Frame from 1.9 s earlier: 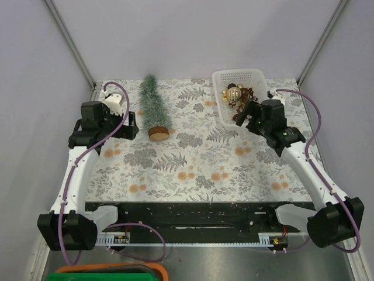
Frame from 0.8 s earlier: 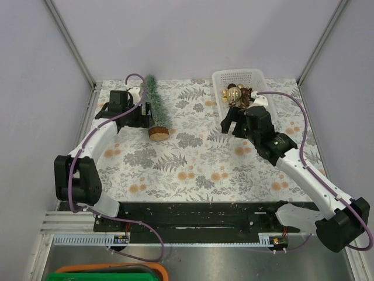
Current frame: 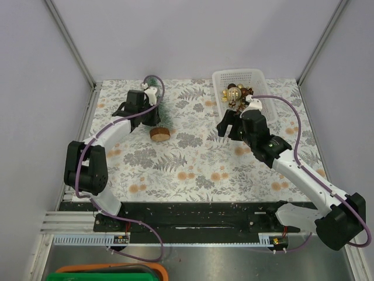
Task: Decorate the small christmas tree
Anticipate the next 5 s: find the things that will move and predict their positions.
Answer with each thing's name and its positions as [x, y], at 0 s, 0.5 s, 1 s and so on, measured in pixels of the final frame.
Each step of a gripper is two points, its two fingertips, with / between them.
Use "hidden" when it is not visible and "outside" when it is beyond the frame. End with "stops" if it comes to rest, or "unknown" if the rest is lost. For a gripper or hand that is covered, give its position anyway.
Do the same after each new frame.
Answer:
small green christmas tree: [156, 112] [165, 122] [170, 127] [172, 129] [173, 129] [176, 126] [180, 122] [186, 128] [200, 135] [195, 144] [193, 147]
robot's left gripper: [159, 121]/[160, 121] [173, 137]/[174, 138] [167, 145]/[180, 152] [130, 126]/[146, 130] [129, 135]/[145, 137] [127, 136]/[144, 139] stops
robot's right gripper: [218, 126]/[235, 128] [218, 127]/[234, 129] [208, 128]/[224, 129] [170, 111]/[186, 108] [167, 120]/[175, 118] [175, 121]/[176, 121] [183, 123]/[183, 123] [190, 134]/[190, 134] [203, 140]/[205, 139] [198, 154]/[201, 152] [196, 162]/[206, 154]

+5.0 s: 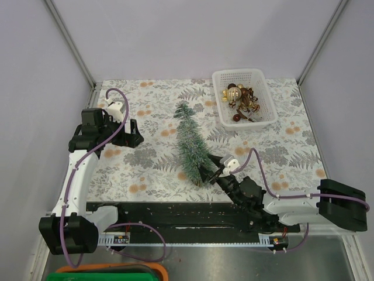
white basket of ornaments: [244, 98] [244, 98] [244, 98] [244, 98] [246, 105] [250, 119] stops
thin wire light string: [247, 109] [247, 109] [247, 109] [247, 109] [248, 116] [252, 130] [252, 130] [252, 130] [252, 130] [252, 130] [252, 126]
robot's right gripper: [196, 162]/[207, 154] [214, 158]/[230, 148] [243, 92]/[260, 94] [235, 114]/[247, 117] [237, 123]/[248, 126] [242, 137]/[254, 141] [233, 86]/[250, 88] [232, 106]/[248, 103] [235, 97]/[251, 92] [239, 99]/[243, 98] [248, 83]/[248, 83]

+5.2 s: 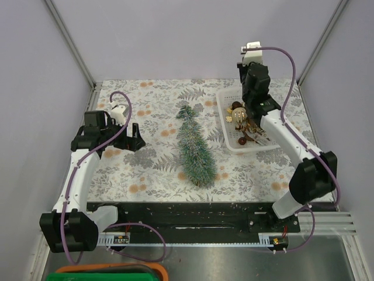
thin wire light string: [251, 121] [251, 101] [242, 76] [219, 82] [196, 86] [180, 86] [177, 94] [177, 102] [177, 103] [176, 105] [176, 106]
robot's left gripper: [128, 139]/[145, 143] [128, 138]/[144, 143] [128, 138]/[144, 143] [128, 137]/[145, 142] [134, 124]/[150, 129] [143, 113]/[159, 119] [146, 92]/[161, 97] [150, 89]/[164, 94] [152, 84]/[165, 89] [161, 83]/[170, 89] [161, 87]/[163, 88]
robot's right gripper: [251, 64]/[251, 64] [252, 21]/[252, 21] outside outside [181, 26]/[181, 26] [167, 26]/[167, 26] [162, 51]/[162, 51] [161, 64]/[161, 64] [162, 62]/[162, 62] [158, 68]/[158, 68] [162, 73]/[162, 73]

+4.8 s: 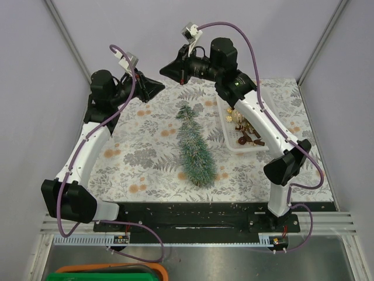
thin wire light string: [176, 106] [176, 107] [176, 109] [181, 115] [189, 120] [191, 124] [193, 129] [196, 134] [198, 138] [200, 144] [201, 151]
robot's left gripper: [162, 84]/[164, 85] [160, 91]/[163, 93] [149, 93]/[161, 103] [151, 104]/[163, 111] [166, 103]/[177, 110] [180, 107]/[180, 107] [164, 106]/[164, 106] [162, 129]/[170, 137] [156, 134]/[165, 146] [148, 144]/[155, 160] [164, 160]/[164, 180]
robot's right gripper: [160, 72]/[160, 72] [166, 71]/[166, 71] [169, 66]/[169, 66] [180, 69]/[180, 69] [188, 77]/[188, 77] [207, 85]/[207, 85] [230, 95]/[230, 95] [236, 104]/[236, 104] [270, 112]/[270, 112] [269, 125]/[269, 125] [255, 152]/[255, 152]

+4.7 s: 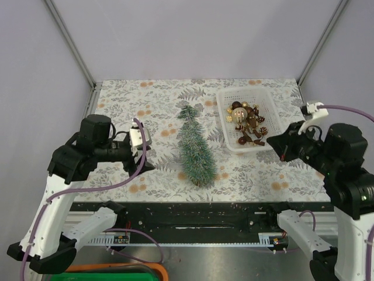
thin wire light string: [200, 148] [202, 154] [204, 157] [207, 158] [205, 161] [201, 162] [198, 162] [196, 162] [195, 162] [196, 159] [197, 155]
robot's left gripper: [151, 149]/[156, 167] [178, 163]/[175, 186] [209, 161]/[208, 185] [227, 170]/[226, 193] [227, 200]/[227, 200] [202, 207]/[202, 207] [192, 197]/[192, 197] [195, 201]/[195, 201] [198, 192]/[198, 192] [201, 181]/[201, 181] [213, 167]/[213, 167]
robot's right gripper: [267, 138]/[267, 138] [245, 160]/[245, 160] [239, 162]/[239, 162] [239, 165]/[239, 165] [238, 164]/[238, 164] [236, 161]/[236, 161] [233, 162]/[233, 162] [233, 165]/[240, 160] [242, 193]/[243, 179] [259, 215]/[252, 188] [239, 189]/[238, 174]

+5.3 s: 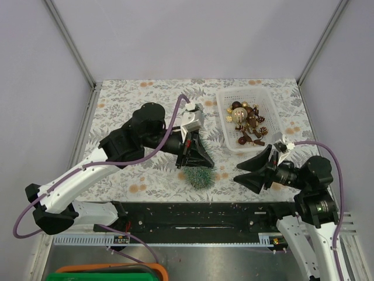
thin wire light string: [197, 155] [194, 156] [190, 158] [185, 159] [179, 160] [176, 163] [176, 166] [174, 167] [174, 167] stops
robot's left gripper: [214, 165]/[214, 165] [218, 158]/[217, 159] [200, 169]/[198, 172] [174, 174]/[173, 177] [142, 170]/[139, 176] [157, 172]/[157, 174] [155, 173]/[155, 173] [148, 176]/[148, 176] [145, 174]/[145, 174] [144, 176]/[144, 176] [140, 166]/[140, 166]
robot's right gripper: [234, 176]/[237, 165] [230, 162]/[235, 154] [231, 159]/[237, 152] [233, 158]/[240, 152] [234, 156]/[240, 150] [234, 156]/[241, 150] [229, 144]/[235, 138] [212, 153]/[219, 148] [218, 153]/[226, 148] [217, 157]/[220, 156] [221, 167]/[222, 167]

